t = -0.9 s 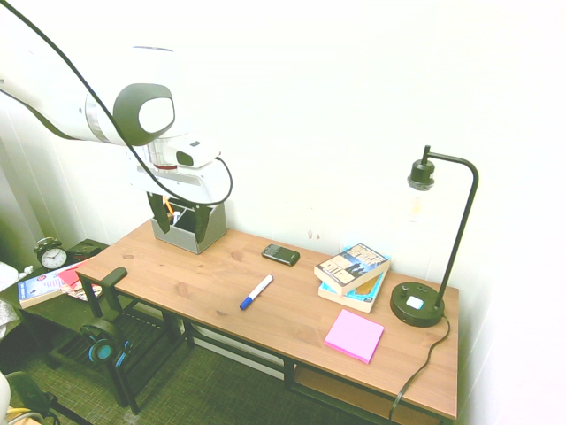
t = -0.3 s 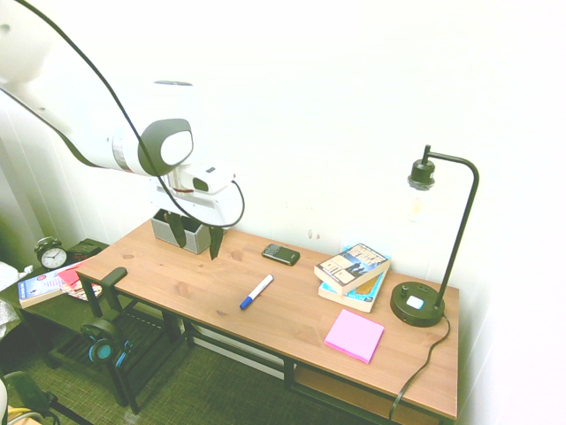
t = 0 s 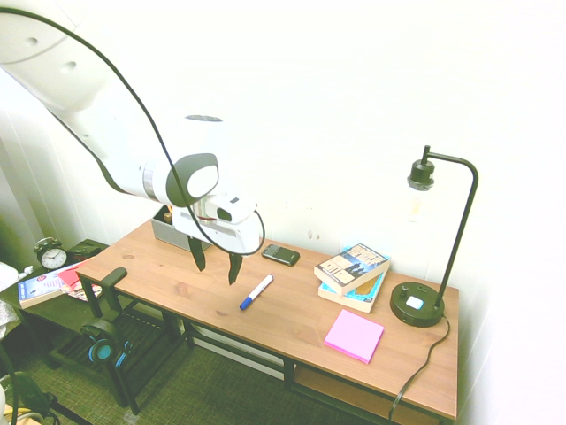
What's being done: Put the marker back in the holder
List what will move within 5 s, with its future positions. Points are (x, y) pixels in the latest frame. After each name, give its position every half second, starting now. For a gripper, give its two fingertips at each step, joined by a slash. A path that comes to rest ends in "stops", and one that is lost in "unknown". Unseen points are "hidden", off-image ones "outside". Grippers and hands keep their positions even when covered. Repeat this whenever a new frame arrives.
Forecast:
white marker with blue cap: (256, 291) (256, 291) (256, 291) (256, 291) (256, 291) (194, 235) (167, 189) (179, 192) (188, 196) (199, 207) (205, 213)
gripper: (234, 283)/(206, 271) (250, 301)/(224, 289) (256, 309)/(233, 298) (254, 306)/(241, 299) (249, 303)/(246, 302) (195, 253)/(193, 251) (151, 184)/(150, 182) (168, 189)/(168, 188) (177, 194)/(177, 192) (186, 200)/(186, 198) (191, 201)/(190, 192)

